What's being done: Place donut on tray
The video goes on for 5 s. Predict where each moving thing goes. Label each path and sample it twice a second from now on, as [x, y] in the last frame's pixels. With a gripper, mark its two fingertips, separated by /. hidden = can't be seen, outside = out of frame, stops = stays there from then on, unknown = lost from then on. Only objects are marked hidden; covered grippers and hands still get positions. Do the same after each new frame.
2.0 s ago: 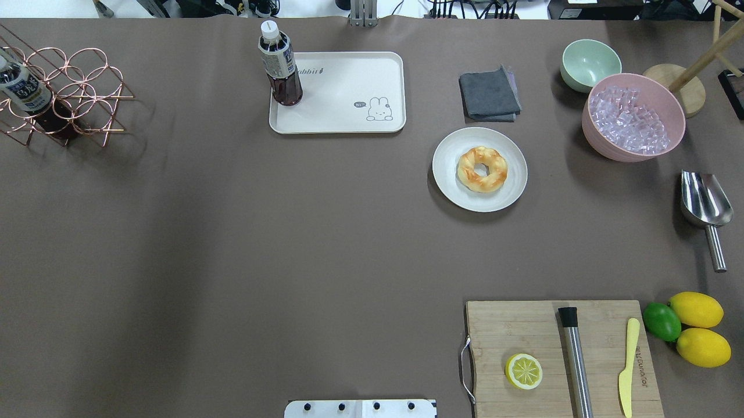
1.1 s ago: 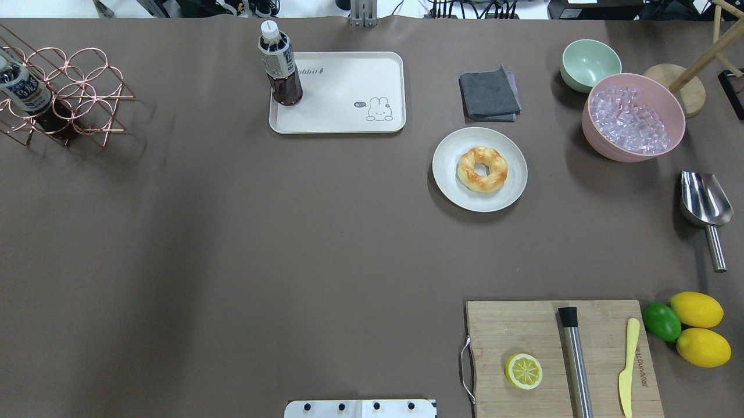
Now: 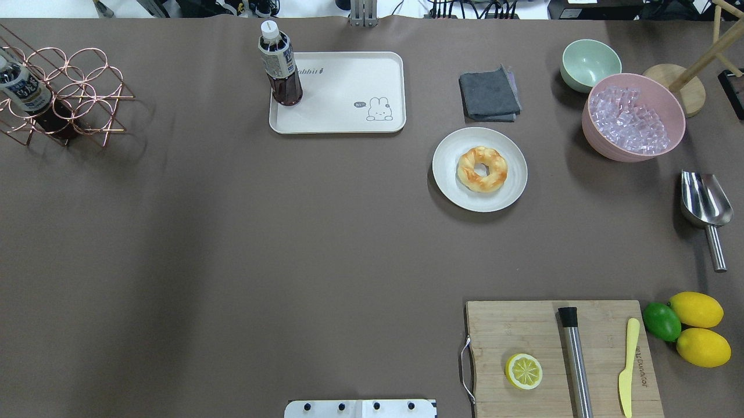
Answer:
black robot gripper: outside outside outside outside outside outside [603, 146]/[653, 158] [533, 155]/[579, 168] [514, 167]/[554, 180] [511, 180]/[537, 188] [506, 175]/[519, 180]

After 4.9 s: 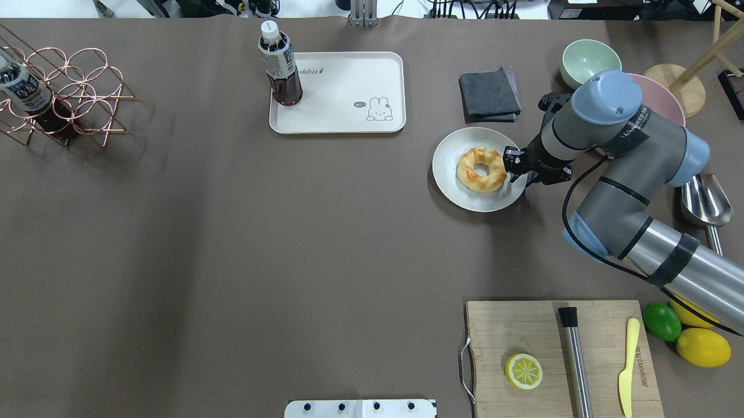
glazed donut: [482, 170] [450, 133] [421, 101] [403, 91] [367, 87] [357, 85] stops
round white plate: [480, 170] [446, 133] [415, 100] [398, 89] [360, 84] [351, 83] stops
black robot gripper: [512, 181]/[525, 186] [483, 149]/[492, 153] [456, 120]/[462, 123] [438, 110]/[444, 113] [397, 103]/[403, 108] [383, 102]/[389, 106] [379, 102]/[386, 106] [375, 89]/[394, 103] [406, 83]/[440, 106] [540, 112]/[583, 133] [689, 174]/[732, 186]

